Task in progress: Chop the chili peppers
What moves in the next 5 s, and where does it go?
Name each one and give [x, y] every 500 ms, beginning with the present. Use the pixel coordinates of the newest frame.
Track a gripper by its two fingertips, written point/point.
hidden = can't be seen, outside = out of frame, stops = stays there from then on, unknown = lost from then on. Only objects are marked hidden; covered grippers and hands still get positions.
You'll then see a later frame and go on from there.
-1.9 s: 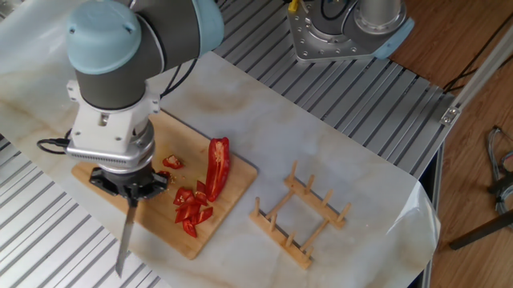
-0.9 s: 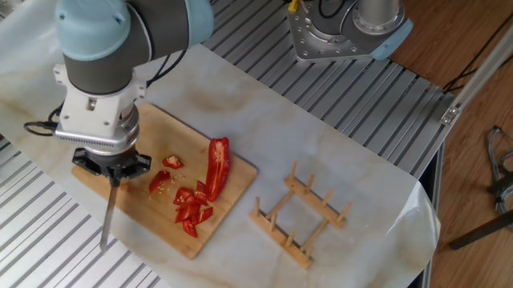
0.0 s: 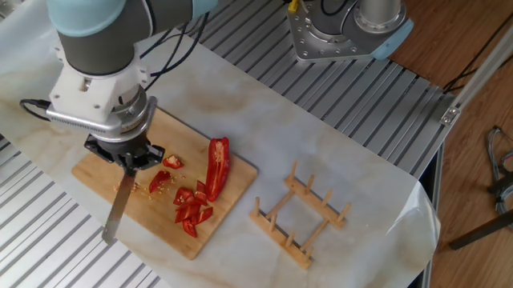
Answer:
steel knife: [128, 178] [122, 178] [116, 182] [111, 191] [119, 189] [126, 191] [134, 194] [141, 199] [146, 206] [153, 200] [156, 195]
gripper: [133, 171]/[132, 170] [132, 171]/[132, 171] [123, 179]/[122, 179] [118, 190]/[117, 189] [125, 189]/[125, 189] [130, 188]/[130, 188] [138, 193]/[138, 192] [147, 199]/[147, 198] [151, 205]/[151, 204] [153, 201]/[153, 201] [156, 192]/[156, 191]

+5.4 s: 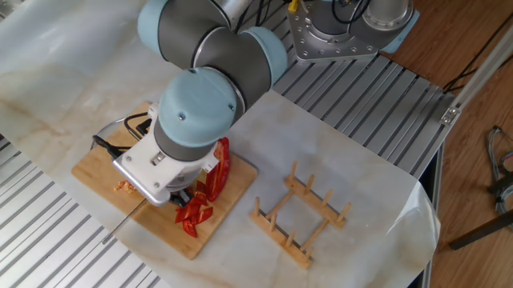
steel knife: [158, 191] [154, 189] [149, 186] [145, 183] [142, 181] [143, 182] [143, 182] [146, 170] [149, 152] stops
gripper: [158, 189]/[157, 189] [152, 189]/[152, 189] [143, 182]/[142, 181] [136, 176]/[135, 176] [148, 179]/[147, 179] [150, 165]/[150, 165] [152, 153]/[152, 153] [144, 154]/[144, 155] [142, 160]/[142, 160] [152, 160]/[151, 160] [150, 159]/[149, 159]

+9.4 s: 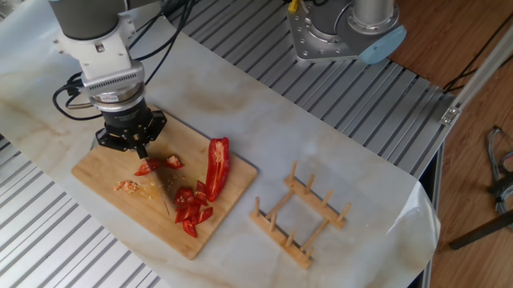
red chili piece: [154, 164] [153, 165] [153, 165] [154, 164] [154, 165] [154, 165] [154, 165] [154, 165] [154, 165] [155, 169] [155, 174]
gripper: [146, 155]/[146, 155] [145, 156]/[144, 156] [145, 155]/[144, 155] [147, 153]/[147, 153] [146, 154]/[145, 155] [144, 156]/[144, 156] [144, 157]/[143, 157] [145, 159]/[144, 159] [147, 161]/[146, 161] [147, 162]/[147, 162] [148, 165]/[148, 165]

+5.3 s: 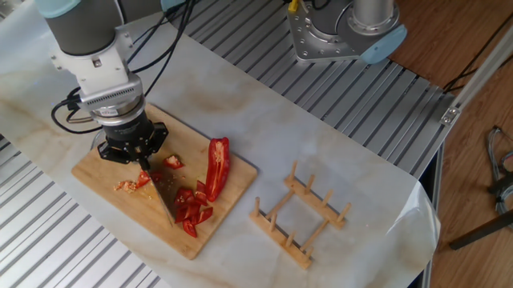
steel knife: [146, 166] [147, 160] [143, 152] [136, 154] [134, 164] [138, 174] [142, 181] [147, 188] [155, 192] [160, 195] [153, 187]
red chili piece: [143, 178] [143, 178] [143, 178] [143, 178] [144, 178] [146, 180] [150, 184] [154, 189] [160, 191] stops
gripper: [149, 167]/[148, 167] [151, 163]/[150, 163] [152, 150]/[152, 150] [140, 153]/[139, 153] [138, 165]/[137, 165] [140, 174]/[140, 174] [144, 179]/[143, 179] [150, 188]/[149, 188] [162, 196]/[162, 196] [164, 194]/[164, 194] [149, 182]/[149, 183]

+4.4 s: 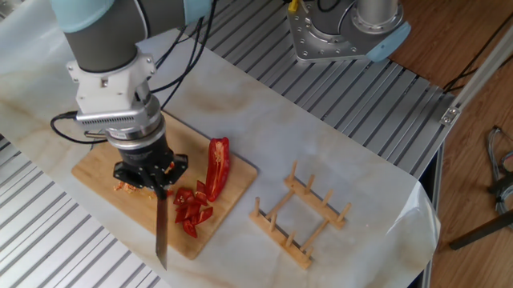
steel knife: [161, 196] [154, 189] [147, 182] [142, 177] [145, 182] [150, 188] [157, 193] [163, 198] [166, 191] [166, 178] [156, 164]
red chili piece: [164, 192] [163, 192] [163, 192] [162, 192] [162, 192] [166, 196] [172, 201] [177, 205] stops
red chili piece: hidden hidden hidden [158, 178] [161, 181] [167, 186] [174, 191] [181, 195] stops
gripper: [165, 195]/[165, 195] [151, 184]/[150, 184] [145, 174]/[144, 174] [147, 173]/[146, 173] [150, 178]/[149, 177] [154, 183]/[153, 183] [162, 190]/[161, 190] [168, 194]/[167, 194] [170, 191]/[169, 191] [173, 178]/[173, 178] [165, 159]/[164, 159]

